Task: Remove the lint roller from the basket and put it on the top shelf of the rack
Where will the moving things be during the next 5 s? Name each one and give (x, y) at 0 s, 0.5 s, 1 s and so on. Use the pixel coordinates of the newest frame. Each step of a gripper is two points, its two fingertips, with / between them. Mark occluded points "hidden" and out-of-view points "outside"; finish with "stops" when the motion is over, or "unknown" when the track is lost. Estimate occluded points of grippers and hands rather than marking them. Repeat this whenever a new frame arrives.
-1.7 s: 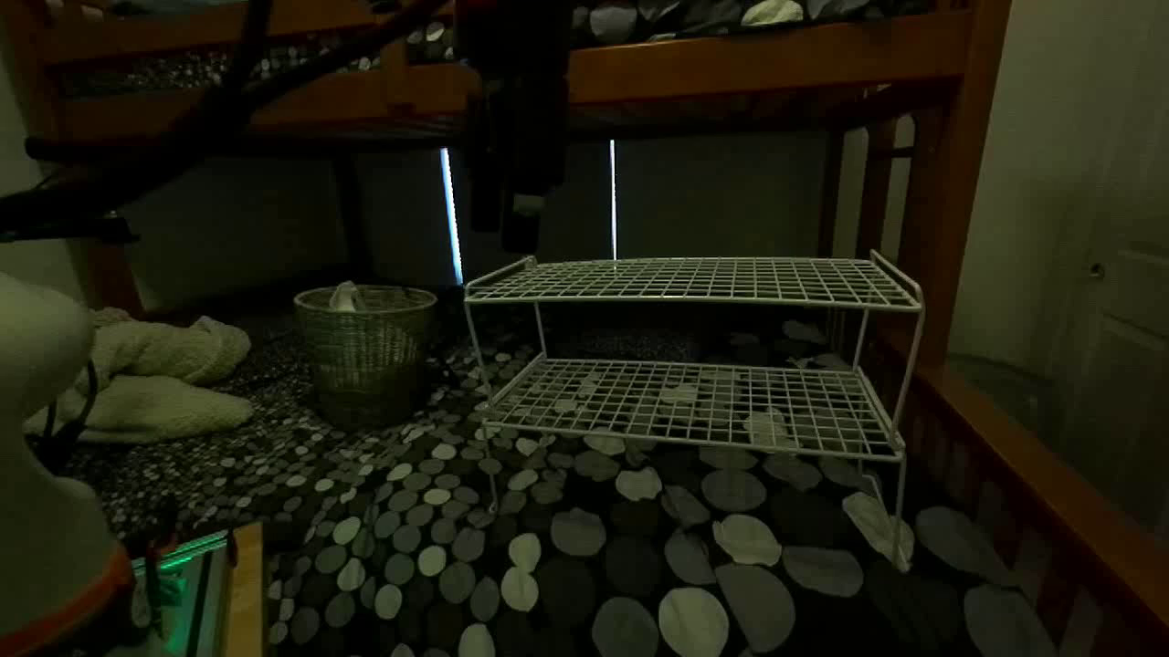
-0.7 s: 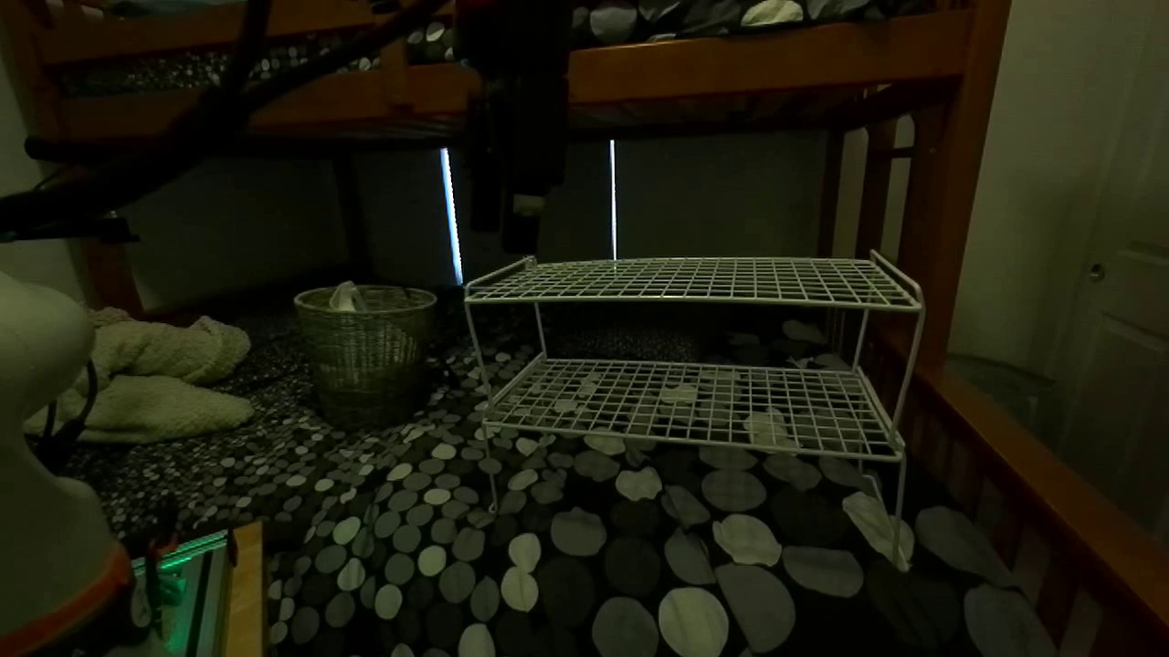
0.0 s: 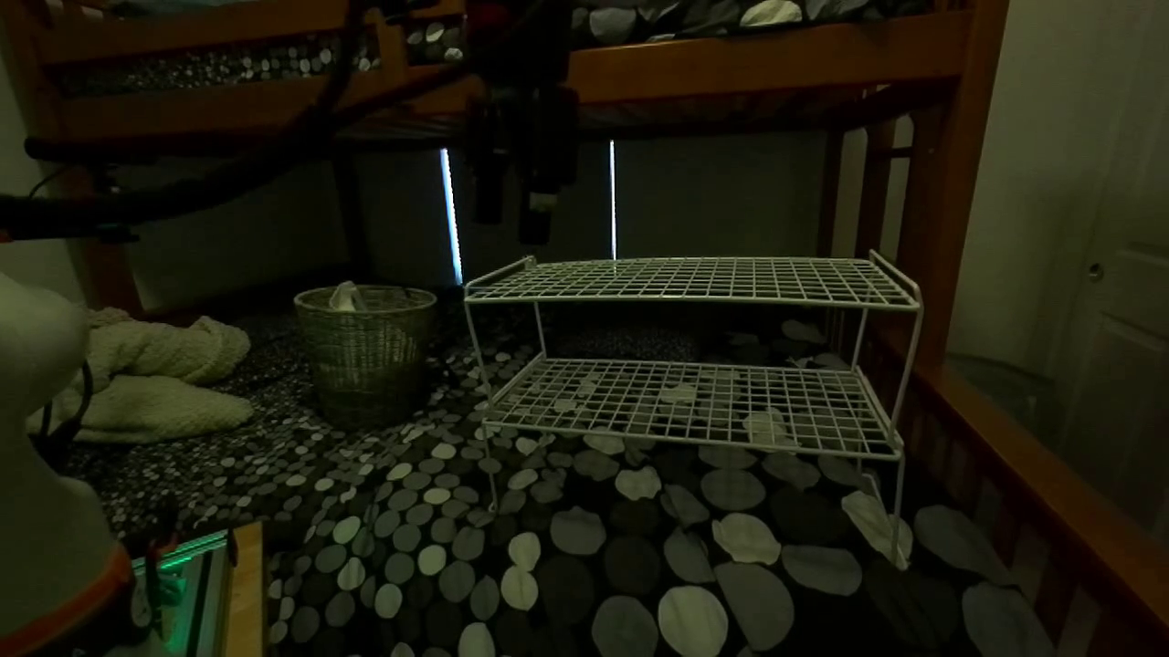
gripper: (532, 244)/(489, 226) (468, 222)/(416, 213) (415, 221)/(360, 216) (421, 234)/(369, 229) (358, 247)/(309, 241) (352, 259)/(305, 251) (377, 285)/(333, 280) (382, 302)/(340, 300) (388, 303)/(350, 304) (376, 312)/(351, 313) (371, 307)/(360, 307)

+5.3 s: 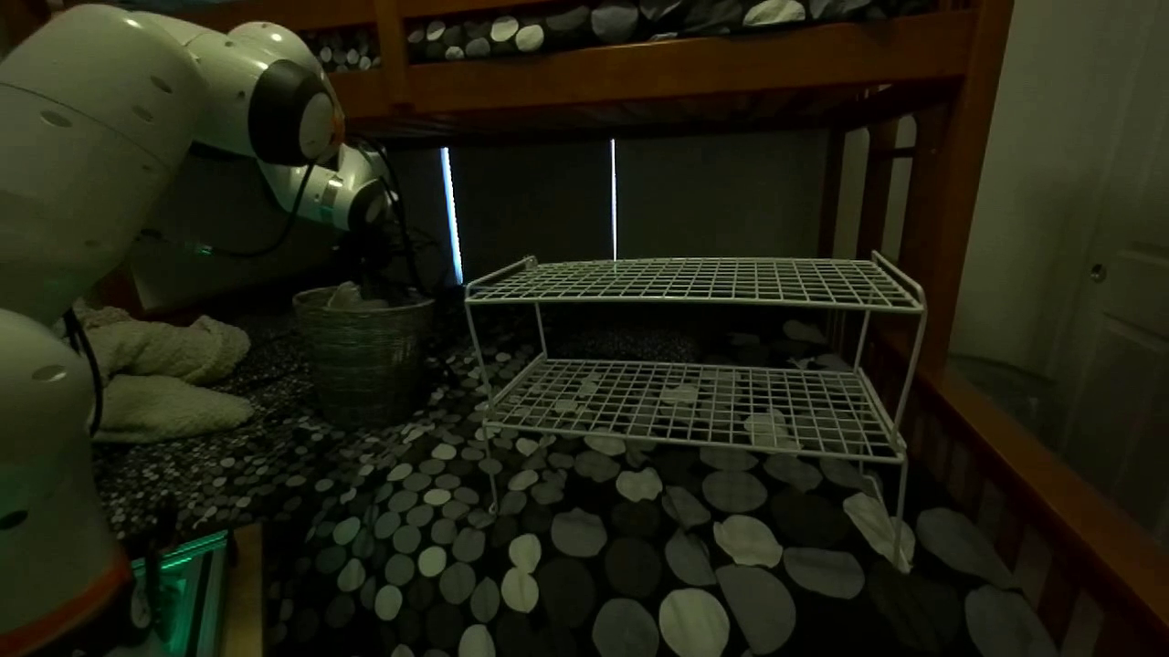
white lint roller: (382, 307) (392, 252) (402, 197) (423, 184) (445, 171) (445, 174) (494, 184) (557, 225) (573, 226) (565, 255) (547, 265)
gripper: (372, 273)/(361, 274) (374, 218)/(363, 219) (393, 142)/(382, 145) (418, 131)/(408, 135) (446, 115)/(437, 122) (463, 120)/(454, 129) (505, 136)/(496, 148) (541, 191)/(530, 202) (559, 194)/(549, 205) (571, 243)/(560, 252) (574, 210)/(542, 233)

